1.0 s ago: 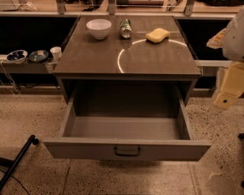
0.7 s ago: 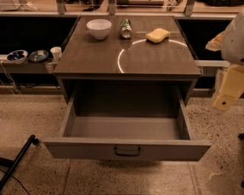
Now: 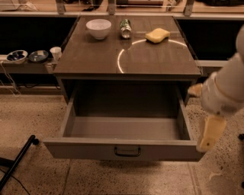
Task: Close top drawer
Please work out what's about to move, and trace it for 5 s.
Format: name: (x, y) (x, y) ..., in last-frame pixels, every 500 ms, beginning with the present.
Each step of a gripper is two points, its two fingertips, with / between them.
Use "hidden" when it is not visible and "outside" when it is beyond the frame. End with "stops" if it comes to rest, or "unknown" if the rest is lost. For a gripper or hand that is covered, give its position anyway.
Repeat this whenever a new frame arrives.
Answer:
gray drawer with black handle: (127, 120) (127, 120) (127, 120) (127, 120) (127, 120) (127, 120) (127, 117) (127, 112) (127, 104) (127, 98) (127, 93)
robot gripper with yellow fingers: (188, 91)/(201, 150) (180, 127)/(191, 177) (179, 150)/(183, 175) (176, 159)/(178, 164) (168, 160)/(170, 164) (165, 156)/(166, 160) (161, 149)/(162, 153) (158, 140)/(159, 144) (153, 126)/(154, 130) (150, 118)/(151, 121) (148, 112)/(149, 115)

